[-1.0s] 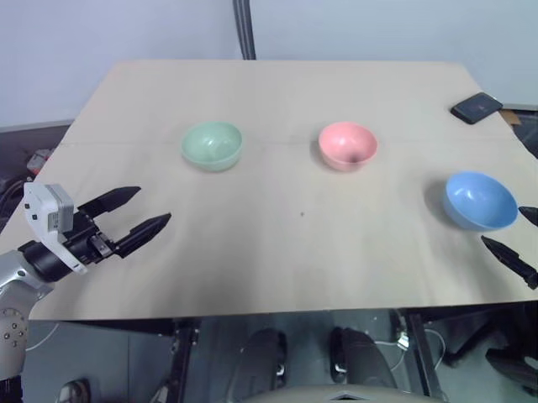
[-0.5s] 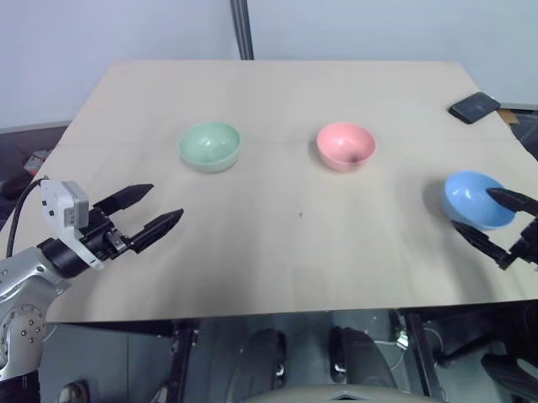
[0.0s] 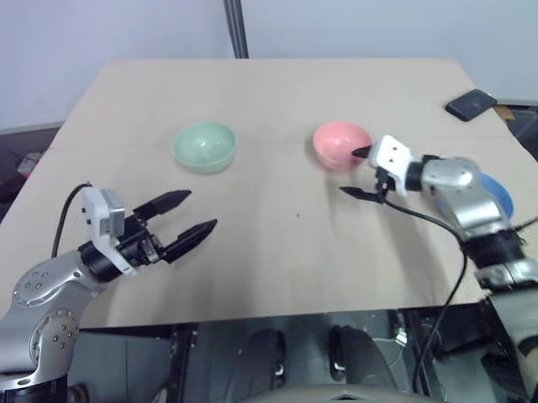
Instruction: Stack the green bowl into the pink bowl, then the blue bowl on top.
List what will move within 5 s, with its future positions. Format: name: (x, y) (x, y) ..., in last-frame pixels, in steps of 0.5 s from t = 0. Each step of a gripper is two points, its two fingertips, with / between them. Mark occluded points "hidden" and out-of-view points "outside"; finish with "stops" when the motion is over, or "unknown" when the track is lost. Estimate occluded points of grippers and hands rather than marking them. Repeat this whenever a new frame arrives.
pink bowl: (346, 146) (334, 145) (322, 168) (320, 183) (318, 198) (316, 207) stops
green bowl: (208, 147) (208, 147) (208, 147) (208, 146) (208, 145) (223, 146) (265, 172) (306, 198) (314, 203) stops
blue bowl: (478, 201) (478, 201) (478, 201) (478, 201) (478, 201) (478, 201) (478, 201) (478, 201) (463, 186) (438, 163) (368, 169)
left gripper: (192, 191)/(218, 220) (190, 194)/(219, 219) (185, 186)/(217, 207) (192, 173)/(220, 190) (200, 159)/(224, 173) (220, 152)/(232, 162) (247, 156)/(258, 177) (274, 160)/(284, 191) (262, 169)/(274, 204) (250, 175)/(267, 212) (246, 187)/(264, 223)
right gripper: (351, 153)/(339, 188) (337, 161)/(329, 180) (331, 184)/(325, 195) (343, 176)/(334, 192) (356, 168)/(343, 188) (373, 167)/(356, 189) (409, 176)/(389, 194) (444, 185)/(422, 200) (443, 188)/(424, 198) (419, 177)/(404, 183) (387, 180)/(370, 201)

